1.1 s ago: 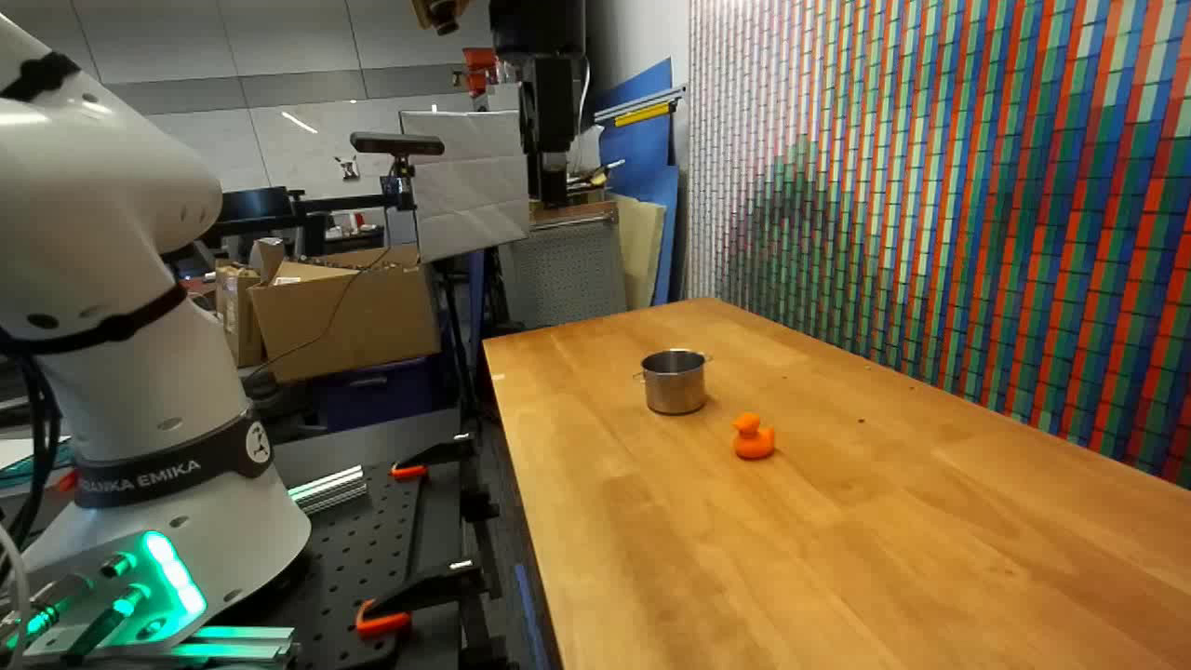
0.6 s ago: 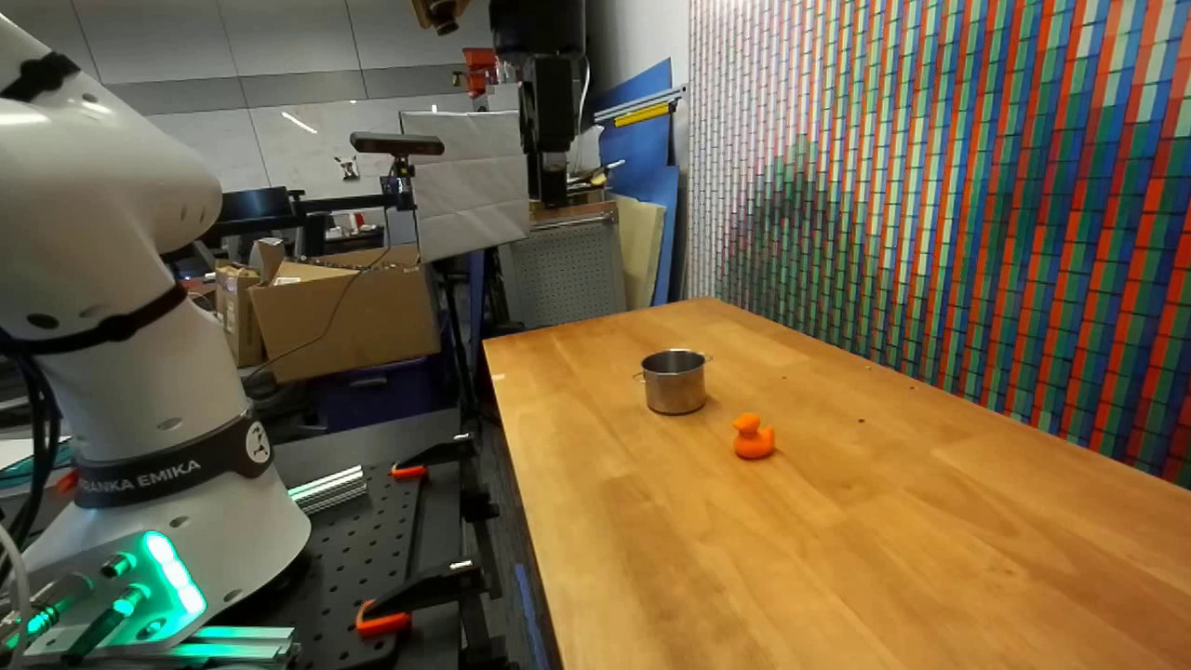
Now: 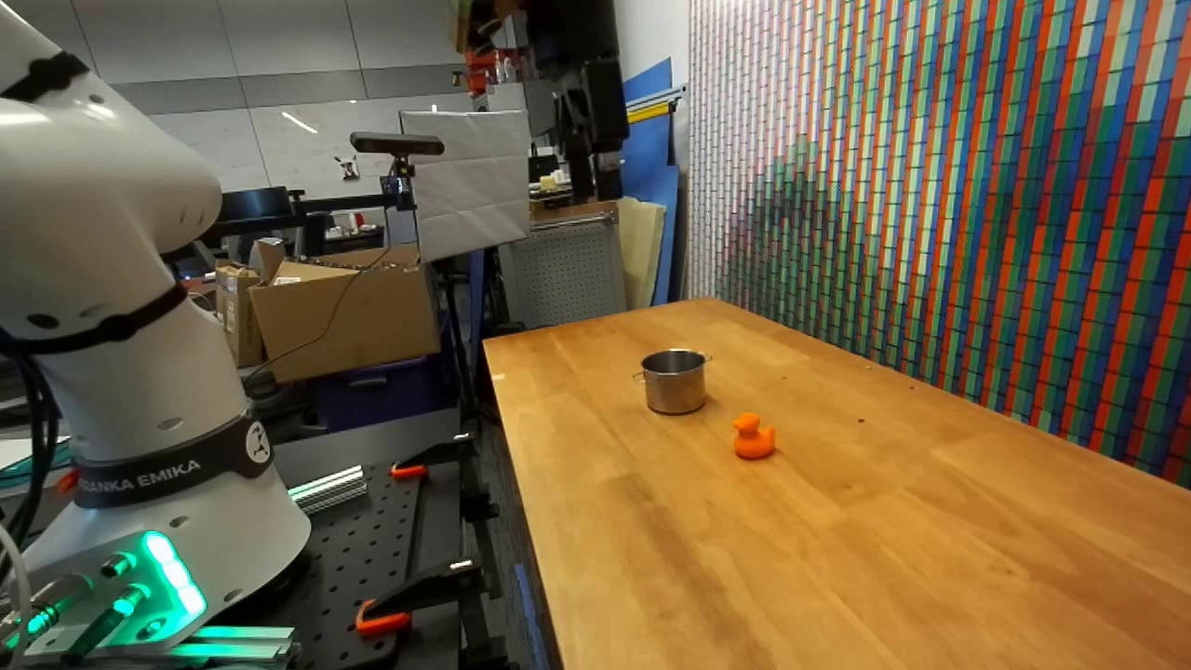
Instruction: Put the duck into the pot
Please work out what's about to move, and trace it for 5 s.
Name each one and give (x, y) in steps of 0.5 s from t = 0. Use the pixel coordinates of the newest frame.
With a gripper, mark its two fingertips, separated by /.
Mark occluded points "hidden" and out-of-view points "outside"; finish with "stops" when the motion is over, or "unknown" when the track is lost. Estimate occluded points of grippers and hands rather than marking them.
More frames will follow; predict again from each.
orange rubber duck: (752, 439) (752, 439) (752, 439) (752, 439) (752, 439) (757, 439) (729, 409) (698, 377) (668, 344) (672, 374) (675, 384)
gripper: (611, 199)/(586, 199) (709, 241)/(667, 239) (755, 346)/(712, 327) (769, 414)/(728, 387) (765, 440)/(726, 411) (766, 453)/(748, 439) (754, 398)/(739, 386) (709, 338)/(698, 325) (671, 354)/(663, 340) (679, 360)/(666, 341) (731, 331)/(698, 307)

